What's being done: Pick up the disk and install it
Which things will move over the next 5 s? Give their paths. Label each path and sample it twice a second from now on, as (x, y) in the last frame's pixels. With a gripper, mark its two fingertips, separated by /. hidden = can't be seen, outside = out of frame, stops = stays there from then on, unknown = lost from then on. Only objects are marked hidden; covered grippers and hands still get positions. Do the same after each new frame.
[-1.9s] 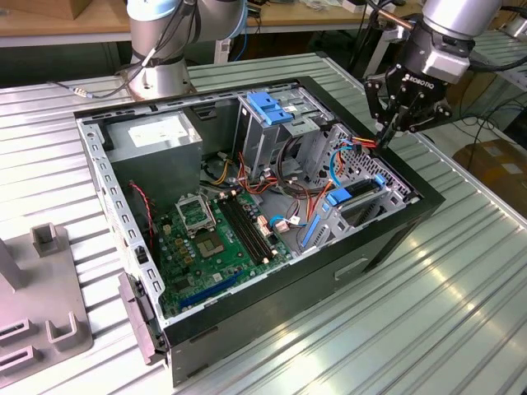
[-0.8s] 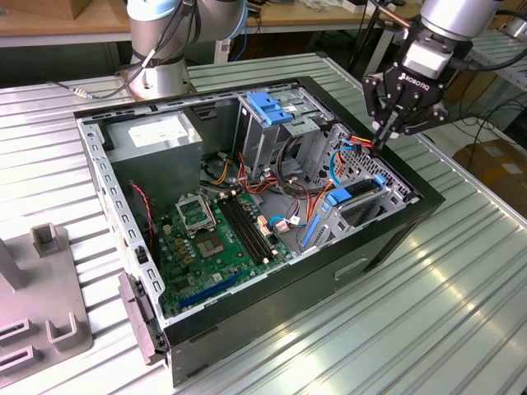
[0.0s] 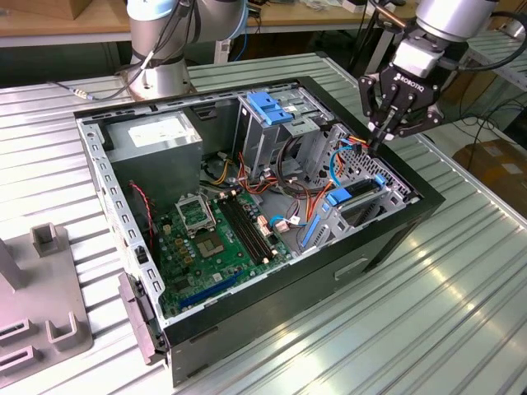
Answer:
gripper: (373, 142)/(377, 144) (373, 142)/(376, 144) (373, 142)/(376, 144) (371, 143)/(374, 145) (365, 145)/(368, 147) (364, 145)/(367, 148) (365, 146)/(368, 149) (366, 147)/(369, 149) (366, 147)/(369, 149) (368, 149)/(371, 152) (371, 153)/(374, 155)

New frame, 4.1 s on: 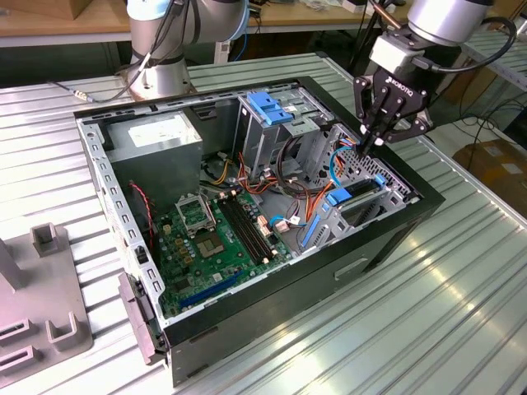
multicolored SATA power cable: (351, 146) (352, 149) (354, 152) (355, 154) (357, 157) (357, 158) (356, 160) (356, 161) (355, 162) stops
gripper: (366, 147)/(369, 149) (369, 150)/(372, 153) (371, 153)/(374, 155) (370, 154)/(373, 156) (374, 157)/(376, 160) (374, 159)/(377, 162) (373, 161)/(376, 164) (371, 163)/(374, 166) (371, 166)/(373, 169) (371, 170)/(373, 173) (369, 171)/(372, 174)

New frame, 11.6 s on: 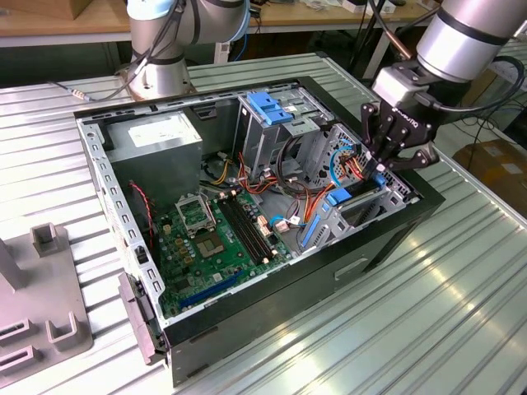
gripper: (371, 173)/(371, 173) (371, 172)/(371, 172) (371, 172)/(372, 172) (370, 173)/(370, 173) (367, 174)/(367, 174) (368, 171)/(368, 171) (369, 165)/(369, 165) (367, 151)/(367, 151) (362, 144)/(362, 144) (362, 141)/(362, 142) (361, 140)/(361, 140)

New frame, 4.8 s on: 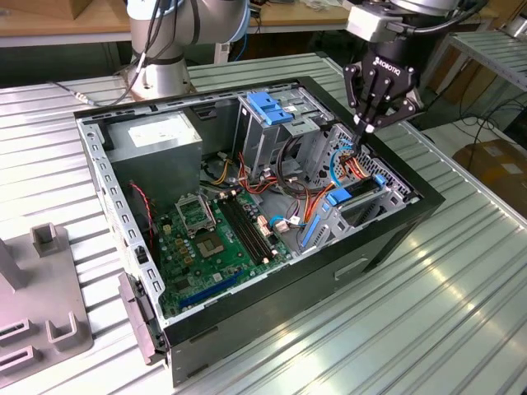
gripper: (362, 140)/(362, 140) (359, 143)/(359, 143) (358, 144)/(365, 148) (359, 147)/(366, 151) (363, 153)/(365, 154) (363, 153)/(365, 154) (362, 153)/(366, 155) (360, 151)/(369, 156) stops

